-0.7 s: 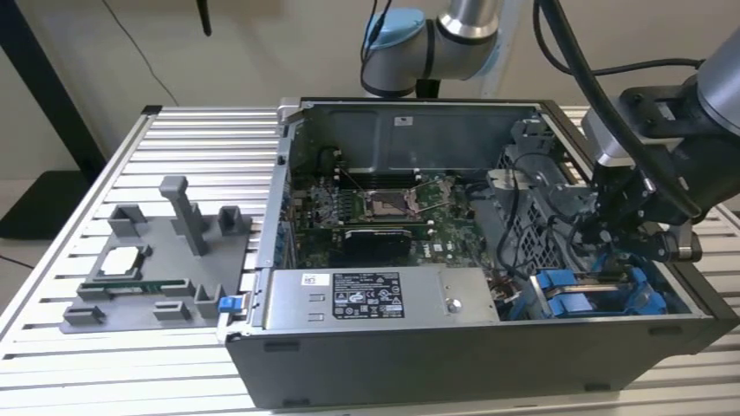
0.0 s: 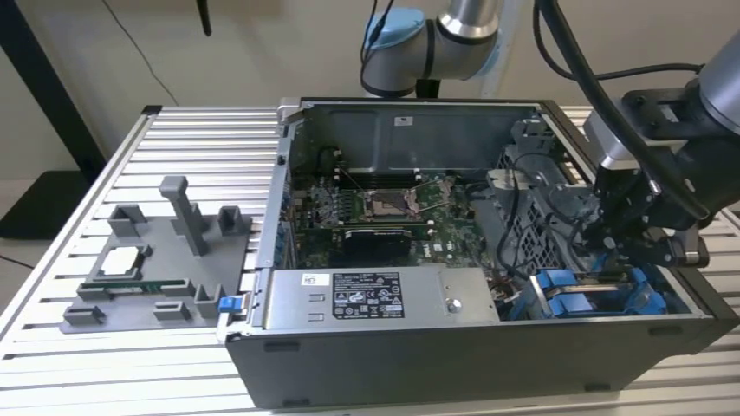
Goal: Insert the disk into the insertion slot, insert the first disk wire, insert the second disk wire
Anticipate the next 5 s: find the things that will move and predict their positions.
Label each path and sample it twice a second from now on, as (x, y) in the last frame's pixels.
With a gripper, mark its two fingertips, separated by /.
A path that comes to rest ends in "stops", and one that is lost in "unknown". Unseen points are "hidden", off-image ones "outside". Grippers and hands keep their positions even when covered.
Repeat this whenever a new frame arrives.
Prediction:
gripper: (593, 242)/(593, 242) (598, 254)/(598, 254) (596, 259)/(596, 259) (592, 261)/(592, 261) (591, 266)/(591, 266) (590, 266)/(590, 266) (589, 264)/(589, 264) (591, 264)/(591, 264) (592, 266)/(592, 266) (591, 267)/(591, 267) (585, 253)/(601, 283)

